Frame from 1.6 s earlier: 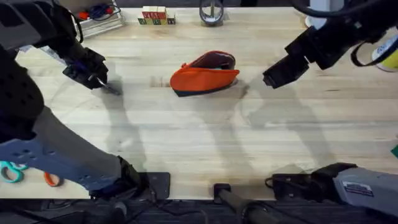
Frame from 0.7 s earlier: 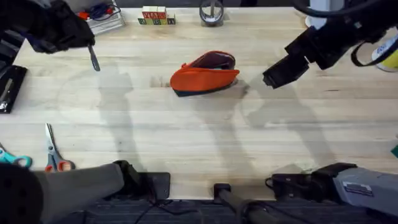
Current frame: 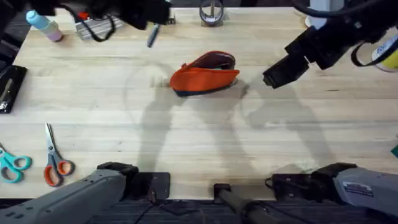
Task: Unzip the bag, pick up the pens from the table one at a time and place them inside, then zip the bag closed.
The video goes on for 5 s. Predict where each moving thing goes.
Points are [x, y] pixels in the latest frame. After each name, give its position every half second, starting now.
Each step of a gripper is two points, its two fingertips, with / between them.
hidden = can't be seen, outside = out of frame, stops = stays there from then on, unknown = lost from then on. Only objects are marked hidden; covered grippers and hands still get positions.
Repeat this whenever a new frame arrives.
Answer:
silver-grey pen: [160, 23] [192, 31] [217, 39] [216, 50] [215, 60] [212, 66] [212, 72] stops
robot's left gripper: [165, 12]/[165, 12] [210, 26]/[210, 26] [221, 40]/[222, 40] [222, 57]/[222, 57] [219, 60]/[219, 60] [214, 61]/[215, 62] [211, 50]/[218, 74] [209, 30]/[222, 53] [206, 25]/[221, 48] [203, 32]/[219, 53] [192, 21]/[209, 49]

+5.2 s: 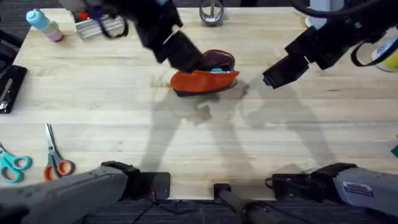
robot's left gripper: [183, 26]/[201, 58] [151, 37]/[176, 69] [150, 62]/[172, 88] [151, 65]/[170, 89] [153, 65]/[167, 87] [150, 64]/[164, 86] stops
robot's right gripper: [266, 78]/[291, 59] [266, 78]/[291, 59] [266, 78]/[291, 59] [266, 78]/[291, 59] [266, 78]/[291, 59] [266, 78]/[291, 59] [269, 79]/[293, 58] [245, 56]/[268, 36] [207, 48]/[230, 25] [179, 46]/[201, 27] [175, 65]/[194, 43]

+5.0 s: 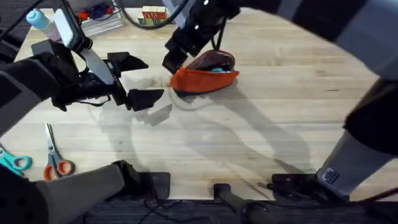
robot's left gripper: [148, 67]/[162, 88] [148, 67]/[162, 88] [148, 67]/[162, 88] [148, 67]/[162, 88] [148, 67]/[162, 88] [148, 67]/[162, 88] [148, 67]/[162, 88] [148, 67]/[162, 88] [148, 67]/[162, 88] [147, 63]/[161, 85] [157, 61]/[168, 82]
robot's right gripper: [175, 65]/[194, 43] [175, 73]/[193, 53] [173, 73]/[189, 58] [173, 75]/[184, 65] [176, 72]/[179, 69] [177, 71]/[177, 71] [176, 69]/[176, 69] [175, 61]/[175, 61] stops

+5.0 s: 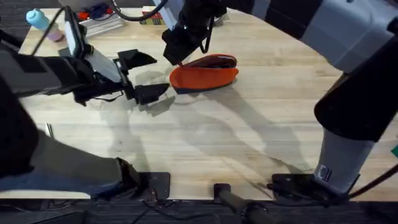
robot's left gripper: [157, 61]/[168, 82] [177, 63]/[184, 85] [179, 66]/[183, 83] [175, 71]/[176, 74] stops
robot's right gripper: [175, 61]/[175, 61] [175, 61]/[175, 61] [175, 61]/[175, 61] [175, 61]/[175, 61] [175, 61]/[175, 61] [181, 60]/[181, 60] [198, 55]/[198, 55] [205, 52]/[205, 52] [216, 55]/[216, 55] [238, 50]/[238, 50] [251, 46]/[252, 46]

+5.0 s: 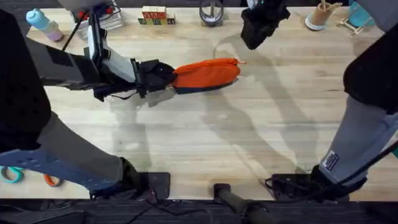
robot's right gripper: [251, 46]/[252, 46] [254, 46]/[256, 45] [245, 40]/[274, 28] [255, 24]/[288, 11] [270, 17]/[307, 4] [284, 33]/[323, 20] [279, 53]/[315, 44] [252, 52]/[279, 51] [263, 32]/[280, 45] [256, 43]/[268, 55] [247, 49]/[258, 62]

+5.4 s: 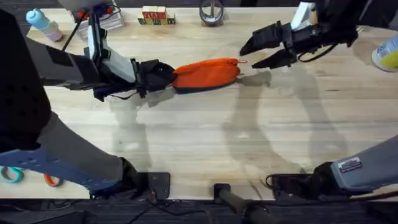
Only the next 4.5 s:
robot's right gripper: [242, 52]/[253, 64] [233, 55]/[244, 67] [223, 52]/[235, 64] [221, 46]/[230, 59] [221, 34]/[230, 49] [223, 16]/[231, 32] [230, 9]/[244, 21] [254, 15]/[278, 19] [268, 8]/[297, 2] [248, 23]/[278, 6]

